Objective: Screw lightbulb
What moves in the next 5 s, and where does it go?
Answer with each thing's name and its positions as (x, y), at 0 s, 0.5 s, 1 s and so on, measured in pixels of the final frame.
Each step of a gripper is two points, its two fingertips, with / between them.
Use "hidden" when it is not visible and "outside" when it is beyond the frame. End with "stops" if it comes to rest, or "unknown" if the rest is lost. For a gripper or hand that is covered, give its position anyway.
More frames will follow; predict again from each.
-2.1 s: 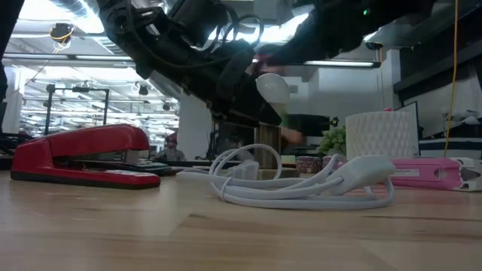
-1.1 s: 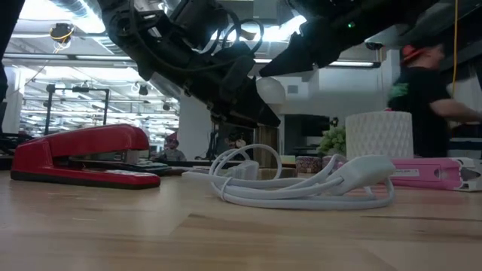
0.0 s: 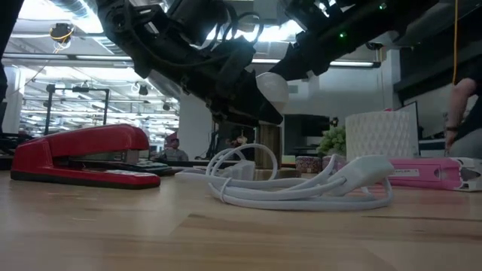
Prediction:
white light bulb: (271, 96) (271, 97) (272, 97) (272, 97) (268, 98) (265, 99) (263, 100) stops
robot's left gripper: (272, 127)/(280, 121) (272, 128)/(280, 121) (272, 128)/(280, 121) (272, 128)/(280, 121) (272, 127)/(280, 121) (271, 128)/(280, 121) (270, 128)/(280, 120) (268, 124)/(279, 115) (267, 123)/(278, 116) (263, 128)/(274, 122) (257, 135)/(267, 130)
robot's right gripper: (262, 80)/(262, 80) (267, 76)/(267, 76) (270, 71)/(270, 71) (275, 60)/(275, 60) (272, 67)/(272, 67) (259, 78)/(259, 78) (261, 80)/(261, 80) (264, 84)/(264, 84) stops

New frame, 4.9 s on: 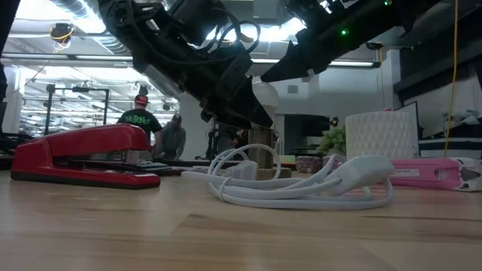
robot's left gripper: (257, 135)/(268, 130) (260, 132)/(270, 128) (256, 136)/(266, 133) (262, 129)/(273, 124) stops
robot's right gripper: (264, 85)/(264, 85) (264, 85)/(264, 85) (264, 85)/(264, 85) (264, 85)/(264, 85) (264, 85)/(264, 84) (257, 73)/(257, 73) stops

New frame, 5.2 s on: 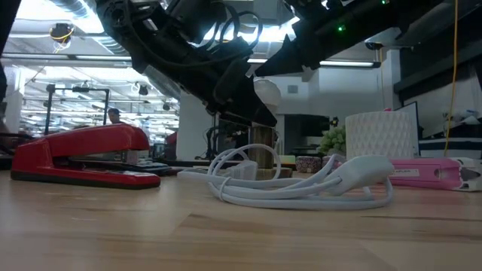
robot's left gripper: (263, 126)/(274, 123) (263, 126)/(274, 124) (263, 126)/(274, 124) (254, 138)/(264, 136) (240, 138)/(251, 134) (211, 137)/(221, 127) (199, 140)/(206, 119) (201, 106)/(201, 90) (260, 66)/(262, 60) (258, 79)/(258, 79) (255, 90)/(255, 90)
robot's right gripper: (258, 72)/(258, 72) (258, 72)/(258, 72) (258, 72)/(258, 72) (258, 72)/(258, 72) (260, 67)/(260, 67) (282, 58)/(282, 58) (294, 72)/(294, 72) (298, 77)/(298, 77) (283, 79)/(283, 79) (273, 98)/(273, 98) (273, 97)/(273, 97)

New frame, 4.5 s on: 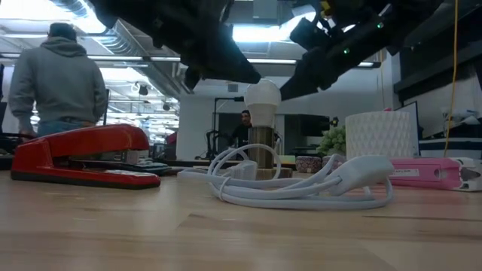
robot's left gripper: (258, 79)/(258, 79) (255, 90)/(255, 90) (252, 91)/(252, 91) (245, 100)/(245, 100) (244, 101)/(244, 101) (239, 103)/(239, 103) (236, 108)/(236, 108) (234, 107)/(234, 107) (234, 90)/(234, 90) (250, 83)/(250, 83) (252, 92)/(252, 92)
robot's right gripper: (273, 98)/(273, 98) (273, 97)/(273, 97) (274, 99)/(274, 99) (275, 100)/(275, 100) (276, 100)/(276, 100) (279, 98)/(278, 98) (278, 98)/(278, 98) (282, 92)/(282, 92) (284, 87)/(284, 87) (274, 86)/(274, 86) (271, 89)/(271, 89)

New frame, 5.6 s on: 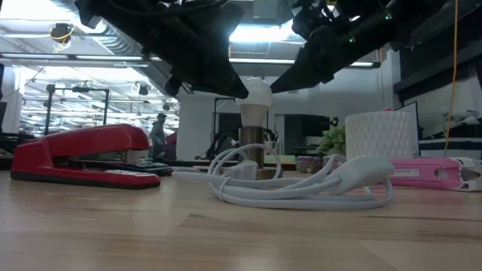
robot's left gripper: (247, 94)/(247, 94) (237, 98)/(237, 98) (233, 97)/(233, 97) (233, 64)/(233, 64) (244, 83)/(244, 83) (241, 92)/(241, 92) (231, 95)/(231, 95) (231, 61)/(231, 61) (245, 83)/(245, 83) (234, 99)/(234, 99) (231, 102)/(231, 102)
robot's right gripper: (271, 88)/(271, 88) (271, 85)/(271, 85) (272, 68)/(272, 68) (273, 66)/(273, 66) (270, 90)/(270, 90) (270, 88)/(269, 88) (271, 83)/(271, 83) (269, 55)/(269, 55) (266, 91)/(266, 91) (265, 90)/(265, 90) (266, 82)/(266, 82)

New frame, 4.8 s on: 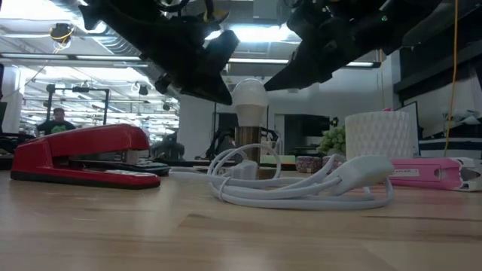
coiled white power cord: (294, 181) (294, 181) (294, 181) (293, 181) (289, 181) (287, 181) (287, 181) (285, 181) (281, 180) stops
robot's left gripper: (231, 101)/(231, 101) (224, 76)/(224, 76) (234, 70)/(234, 70) (235, 95)/(235, 95) (230, 102)/(230, 102) (222, 66)/(222, 66) (229, 66)/(229, 66) (234, 95)/(234, 95) (227, 103)/(227, 103) (226, 65)/(226, 65) (235, 78)/(235, 78)
robot's right gripper: (267, 86)/(267, 86) (264, 61)/(264, 61) (264, 78)/(264, 78) (263, 92)/(263, 92) (267, 89)/(267, 90) (268, 49)/(268, 49) (263, 77)/(263, 77) (260, 92)/(260, 92) (262, 80)/(262, 80) (262, 29)/(262, 30) (264, 74)/(264, 74)

